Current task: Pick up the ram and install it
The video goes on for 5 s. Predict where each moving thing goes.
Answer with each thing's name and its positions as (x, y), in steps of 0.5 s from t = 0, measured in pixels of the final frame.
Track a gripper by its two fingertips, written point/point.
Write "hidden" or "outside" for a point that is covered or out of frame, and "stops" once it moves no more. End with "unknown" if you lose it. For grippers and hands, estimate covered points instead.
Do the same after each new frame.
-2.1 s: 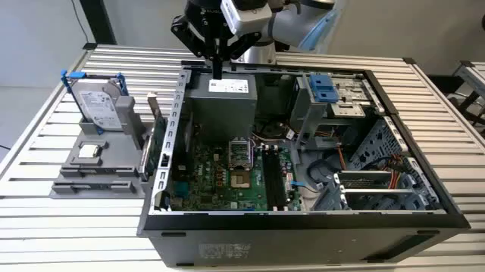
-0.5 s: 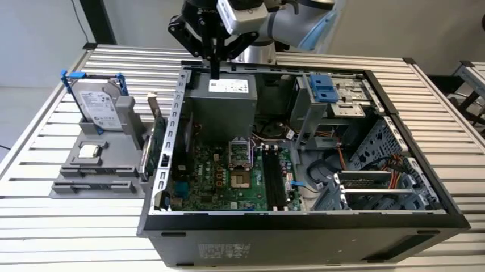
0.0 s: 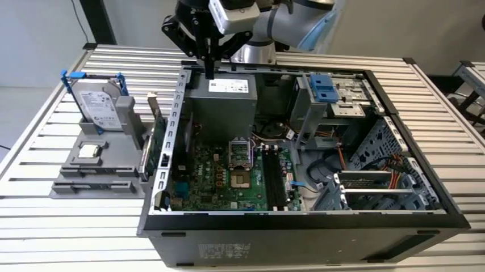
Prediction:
gripper: (211, 76)/(211, 76) (206, 75)/(206, 75) (202, 75)/(202, 75) (199, 75)/(199, 75) (195, 75)/(195, 75) (190, 75)/(190, 75) (186, 75)/(186, 75) (181, 75)/(181, 75) (177, 75)/(177, 75) (173, 75)/(173, 75) (170, 74)/(170, 74)

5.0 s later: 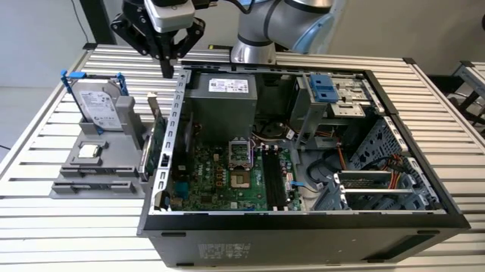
gripper: (170, 74)/(170, 74) (167, 74)/(167, 74) (163, 74)/(163, 74) (161, 74)/(161, 74) (159, 74)/(159, 74) (158, 74)/(158, 74) (157, 74)/(157, 74) (153, 74)/(153, 74) (150, 74)/(150, 74) (147, 74)/(147, 74) (143, 74)/(143, 74)

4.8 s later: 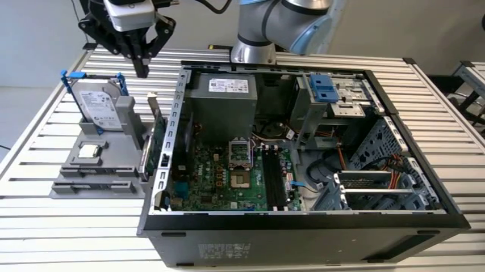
gripper: (145, 74)/(145, 74) (141, 74)/(141, 74) (137, 74)/(137, 74) (133, 74)/(133, 74) (130, 73)/(130, 73) (126, 73)/(126, 73) (122, 73)/(122, 73) (119, 73)/(119, 73) (116, 73)/(116, 73) (113, 73)/(113, 73) (109, 73)/(109, 73)

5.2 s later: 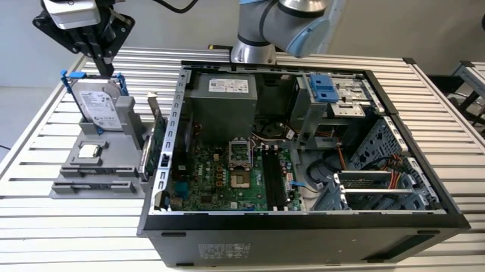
gripper: (108, 73)/(108, 73) (107, 73)/(107, 73) (106, 73)/(106, 73) (105, 73)/(105, 73) (103, 73)/(103, 73) (100, 72)/(100, 72) (95, 72)/(95, 72) (92, 72)/(92, 72) stops

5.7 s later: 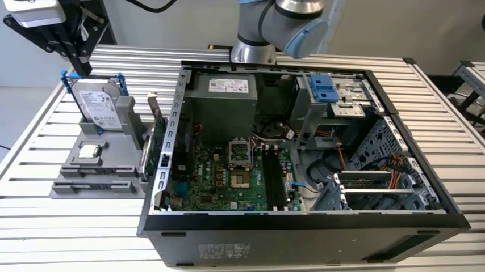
gripper: (86, 72)/(86, 72) (85, 72)/(85, 72) (84, 72)/(84, 72) (83, 72)/(83, 72) (83, 72)/(83, 72) (80, 72)/(80, 72) (78, 72)/(78, 72) (75, 72)/(75, 72) (73, 72)/(73, 72) (71, 73)/(71, 73) (69, 75)/(69, 75)

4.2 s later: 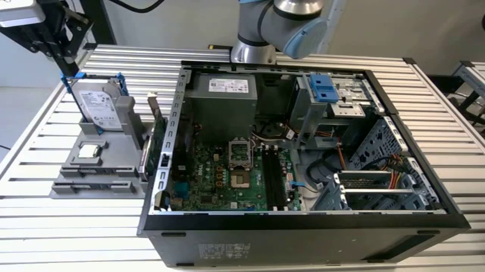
gripper: (73, 72)/(73, 72) (70, 74)/(70, 74) (68, 75)/(68, 75) (66, 77)/(66, 77) (66, 77)/(66, 77) (66, 78)/(66, 78) (65, 79)/(65, 79) (64, 81)/(64, 81) (63, 83)/(63, 83) (61, 85)/(61, 85) (59, 90)/(59, 90)

